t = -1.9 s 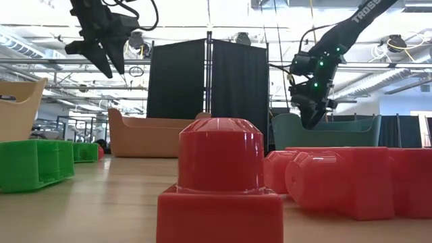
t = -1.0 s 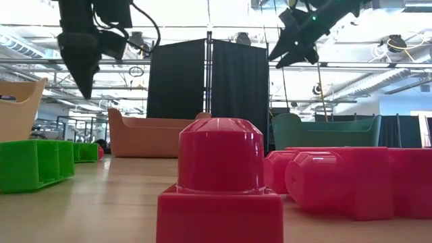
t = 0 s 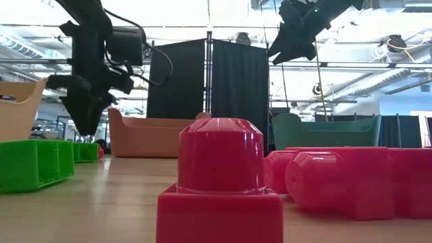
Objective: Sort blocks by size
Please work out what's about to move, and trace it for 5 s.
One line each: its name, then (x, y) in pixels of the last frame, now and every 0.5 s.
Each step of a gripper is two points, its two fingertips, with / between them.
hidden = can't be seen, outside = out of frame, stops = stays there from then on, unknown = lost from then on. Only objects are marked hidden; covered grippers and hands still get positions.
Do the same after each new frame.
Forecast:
small red block: (88, 152) (88, 152) hidden hidden (84, 83) (56, 81) (28, 80) (1, 78) hidden hidden hidden
robot's left gripper: (91, 135)/(83, 135) (82, 149)/(74, 150) (78, 150)/(75, 150) (86, 129)/(84, 129) (84, 81)/(82, 79) (35, 33)/(33, 29) outside outside outside outside (23, 56)/(32, 46)
robot's right gripper: (266, 56)/(272, 62) (267, 55)/(272, 62) (268, 56)/(273, 62) (268, 56)/(273, 62) (266, 61)/(272, 66) (261, 64)/(267, 70) stops

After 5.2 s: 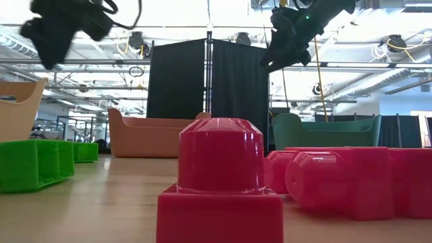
green block: (81, 153) (81, 153) (81, 153) (81, 153) (84, 146) (93, 112) (103, 78) (82, 55) (41, 39) (7, 26) hidden
robot's left gripper: (45, 68)/(55, 61) (94, 105)/(106, 101) (75, 135)/(91, 133) (66, 153)/(80, 152) (71, 161)/(81, 160) (72, 155)/(80, 153) (97, 111)/(104, 108) (93, 41)/(105, 32) (18, 20)/(34, 12) outside outside
robot's right gripper: (260, 65)/(266, 71) (264, 69)/(270, 74) (268, 72)/(274, 77) (268, 72)/(274, 77) (267, 71)/(274, 77) (267, 71)/(274, 77) (264, 68)/(271, 75) (263, 84)/(268, 89) (257, 96)/(261, 98) (256, 97)/(261, 100) (254, 93)/(260, 98)

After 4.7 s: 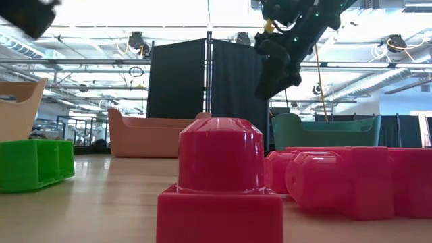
green block: (34, 165) (34, 165) (34, 165) (34, 165) (34, 165) (34, 165) (34, 165) (34, 165) (34, 144) (33, 109) (31, 72)
robot's left gripper: outside outside outside outside (63, 43)/(33, 7) (99, 76)/(46, 38) (65, 156)/(6, 131) (75, 166)/(24, 145) (71, 177)/(27, 168) (58, 163)/(30, 158) (78, 72)/(73, 48)
robot's right gripper: (255, 96)/(261, 100) (253, 93)/(260, 98) (238, 73)/(244, 84) (179, 48)/(186, 65) (129, 57)/(149, 83) (219, 121)/(233, 126) (232, 89)/(250, 89) (236, 91)/(251, 89) (239, 93)/(252, 90) (241, 94)/(253, 91) (243, 96)/(254, 92)

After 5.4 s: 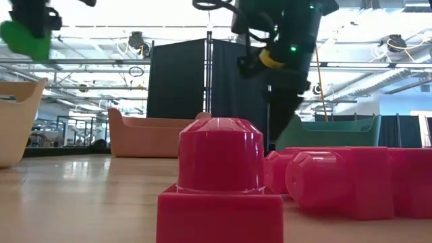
red two-stud block: hidden hidden hidden hidden hidden (323, 156) (278, 159) (269, 159) (269, 159) (269, 159) (257, 151)
robot's left gripper: (44, 58)/(38, 38) outside outside outside outside (65, 1)/outside outside outside (120, 0)/outside (122, 0)/outside (128, 4)/outside
robot's right gripper: (270, 137)/(275, 130) (307, 105)/(293, 108) (374, 85)/(327, 103) (398, 136)/(331, 141) (402, 167)/(368, 168) (341, 149)/(333, 150) (243, 77)/(242, 79) (253, 108)/(252, 112) (272, 139)/(265, 145) (269, 159)/(265, 161) (266, 157)/(264, 158)

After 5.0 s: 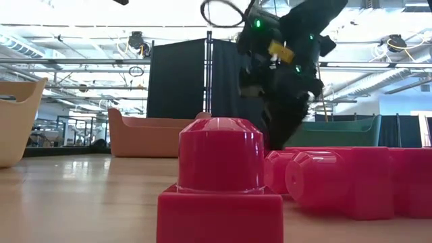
red two-stud block: (257, 151) (242, 91) (224, 40) (215, 16) (214, 9) (197, 9) (108, 16) hidden hidden hidden hidden
robot's left gripper: (128, 4)/outside (140, 11)/outside outside (201, 12)/outside (211, 8)/outside (212, 4)/outside (122, 17)/(122, 4) (29, 12)/outside outside outside (32, 30)/outside
robot's right gripper: (266, 157)/(264, 158) (245, 110)/(245, 110) (222, 50)/(223, 51) (212, 22)/(212, 22) (213, 17)/(213, 18) (213, 14)/(213, 18) (233, 45)/(233, 58) (252, 61)/(250, 74) (260, 72)/(253, 84) (240, 62)/(236, 80) (271, 54)/(257, 101)

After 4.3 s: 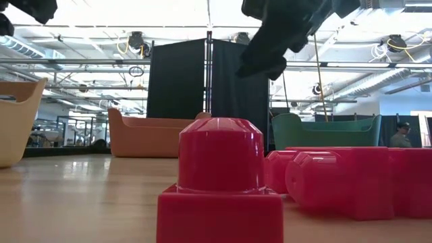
large red block: (351, 182) (351, 182) (351, 182) (351, 182) (340, 176) (262, 163) (174, 182) stops
glossy red studded block: (220, 186) (220, 186) (220, 186) (220, 186) (220, 186) (182, 184) (93, 180) stops
robot's left gripper: outside outside (55, 21)/outside (64, 27)/outside (71, 25)/outside (86, 28)/outside (105, 10)/outside (164, 75)/(164, 46) (183, 94)/(143, 86) (183, 151)/(136, 157) (173, 167)/(141, 172)
robot's right gripper: (243, 58)/(238, 72) (259, 71)/(250, 105) (369, 33)/(301, 84) (404, 82)/(316, 113) (428, 203)/(324, 180) (397, 167)/(348, 167) (303, 85)/(292, 100) (280, 91)/(281, 107) (375, 105)/(362, 120) outside/(418, 116) outside

